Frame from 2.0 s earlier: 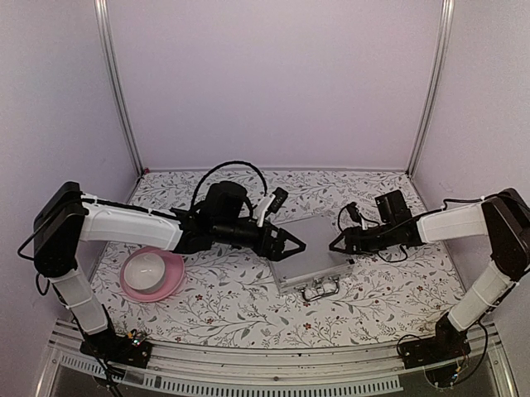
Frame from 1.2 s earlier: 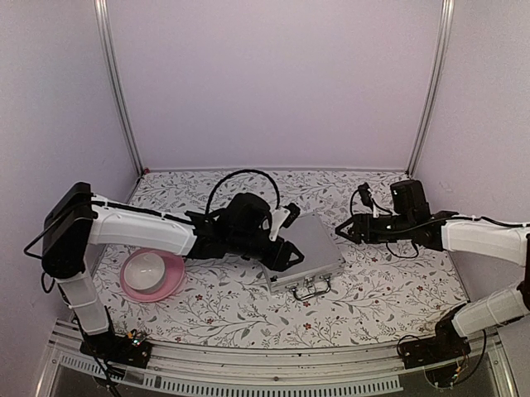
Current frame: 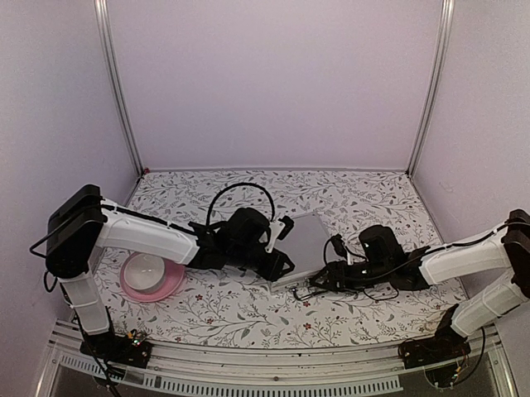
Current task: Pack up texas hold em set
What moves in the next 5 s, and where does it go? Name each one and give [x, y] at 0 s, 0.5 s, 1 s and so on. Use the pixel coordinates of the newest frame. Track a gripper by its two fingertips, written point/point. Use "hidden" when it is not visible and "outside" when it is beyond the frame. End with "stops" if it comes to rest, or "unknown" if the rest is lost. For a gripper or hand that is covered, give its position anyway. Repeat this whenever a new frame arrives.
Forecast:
robot's left gripper: [282, 263]/[292, 269] [281, 263]/[291, 269] [282, 264]/[292, 270] [281, 264]/[291, 270] [281, 264]/[291, 270] [281, 264]/[291, 270] [281, 264]/[292, 270] [281, 264]/[291, 270] [276, 267]/[287, 273] [279, 272]/[290, 279] [280, 273]/[290, 280]
robot's right gripper: [310, 283]/[323, 286] [308, 287]/[321, 289] [307, 286]/[321, 289] [303, 285]/[316, 287] [301, 284]/[314, 287] [300, 281]/[312, 286] [300, 279]/[312, 284] [300, 274]/[311, 279] [307, 279]/[319, 284] [306, 284]/[319, 287] [302, 285]/[316, 288]

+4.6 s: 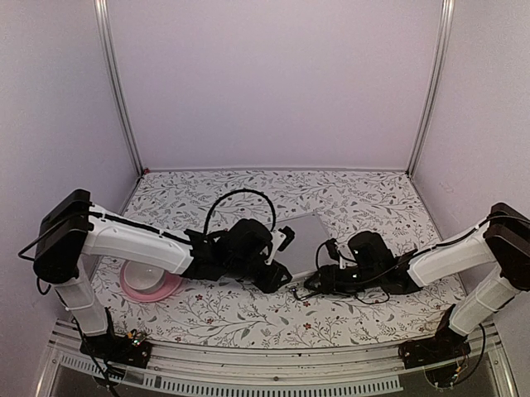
robot's right gripper: [305, 285]/[319, 287] [302, 285]/[315, 288] [301, 284]/[313, 288] [300, 281]/[312, 287] [299, 280]/[311, 285] [299, 279]/[311, 285] [299, 277]/[310, 283] [298, 278]/[309, 284] [298, 278]/[309, 283] [300, 264]/[311, 269] [308, 269]/[319, 273]

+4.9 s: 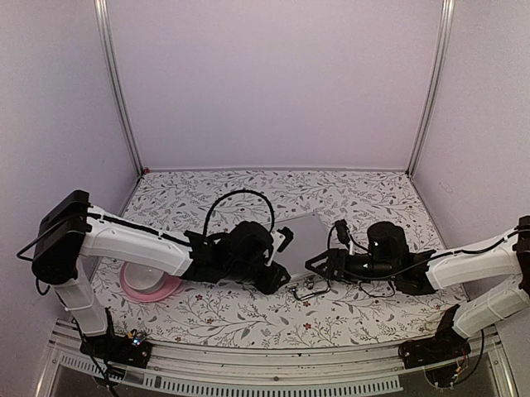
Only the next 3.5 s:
robot's left gripper: [277, 272]/[289, 279] [276, 273]/[288, 280] [275, 273]/[287, 281] [274, 273]/[286, 280] [274, 273]/[286, 280] [274, 273]/[285, 280] [263, 262]/[279, 272] [250, 222]/[276, 230]
robot's right gripper: [306, 265]/[317, 269] [314, 284]/[320, 286] [311, 287]/[315, 288] [311, 289]/[314, 290] [310, 288]/[312, 289] [308, 288]/[310, 288] [313, 279]/[320, 280] [306, 212]/[326, 215]

